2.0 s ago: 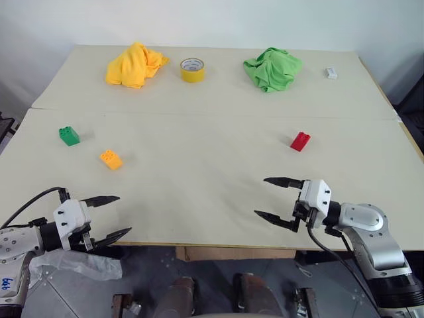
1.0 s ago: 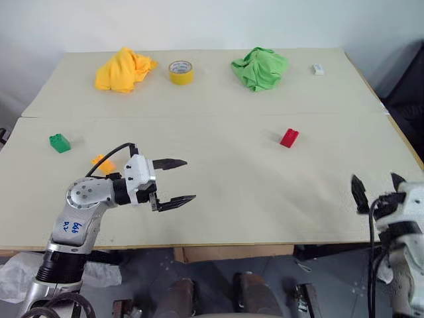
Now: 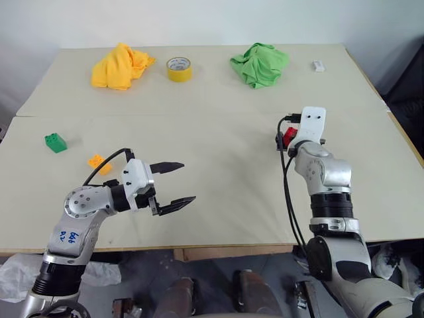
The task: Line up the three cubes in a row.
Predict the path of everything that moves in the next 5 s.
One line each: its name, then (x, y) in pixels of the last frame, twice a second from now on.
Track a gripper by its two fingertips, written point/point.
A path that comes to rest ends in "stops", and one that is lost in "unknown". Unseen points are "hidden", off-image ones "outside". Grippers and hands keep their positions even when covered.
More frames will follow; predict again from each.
red toy brick: (290, 136) (272, 120) (233, 159) (241, 180) (239, 181) (246, 182) (241, 182) (243, 182) (243, 182) (240, 182) (246, 182)
green toy brick: (56, 142) (56, 142) (59, 141) (56, 142) (56, 142) (67, 137) (59, 140) (62, 139) (59, 138) (44, 133) (134, 158)
orange toy brick: (100, 165) (100, 165) (103, 164) (100, 165) (100, 165) (109, 161) (103, 163) (105, 162) (104, 162) (101, 164) (108, 161)
left gripper: (185, 165)/(196, 197) (180, 166)/(193, 197) (164, 170)/(181, 197) (159, 172)/(177, 199) (68, 184)/(101, 197) (0, 215)/(25, 215) (32, 127)/(62, 124) (46, 132)/(70, 131) (51, 136)/(68, 136) (37, 134)/(48, 134) (130, 150)/(133, 164)
right gripper: (298, 137)/(280, 136) (278, 124)/(266, 123) (235, 152)/(231, 168) (242, 172)/(240, 188) (243, 143)/(242, 174) (231, 149)/(225, 183) (232, 137)/(222, 170) (231, 128)/(218, 161) (233, 127)/(219, 159) (235, 130)/(221, 161) (263, 146)/(252, 178)

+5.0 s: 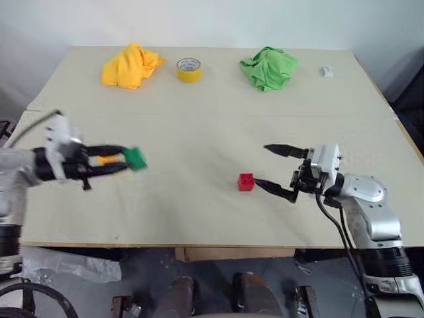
green toy brick: (134, 158) (205, 176) (207, 178) (206, 182) (202, 182) (202, 183) (202, 183) (204, 183) (207, 182) stops
orange toy brick: (108, 161) (105, 162) (108, 161) (107, 162) (101, 165) (100, 165) (99, 166) (115, 169) (152, 182) (166, 182) (170, 178)
left gripper: (130, 150)/(133, 164) (204, 166)/(205, 180) (206, 168)/(208, 182) (198, 163)/(201, 181) (160, 131)/(168, 161) (132, 141)/(145, 163) (103, 150)/(122, 165) (111, 161)/(127, 176) (152, 174)/(158, 191) (166, 174)/(170, 190) (170, 170)/(173, 185)
right gripper: (263, 146)/(252, 178) (270, 158)/(258, 189) (273, 165)/(260, 195) (280, 170)/(270, 200) (270, 163)/(262, 194) (258, 156)/(249, 189) (245, 149)/(235, 185) (242, 146)/(232, 182) (247, 146)/(236, 182) (260, 157)/(248, 191) (270, 178)/(260, 209)

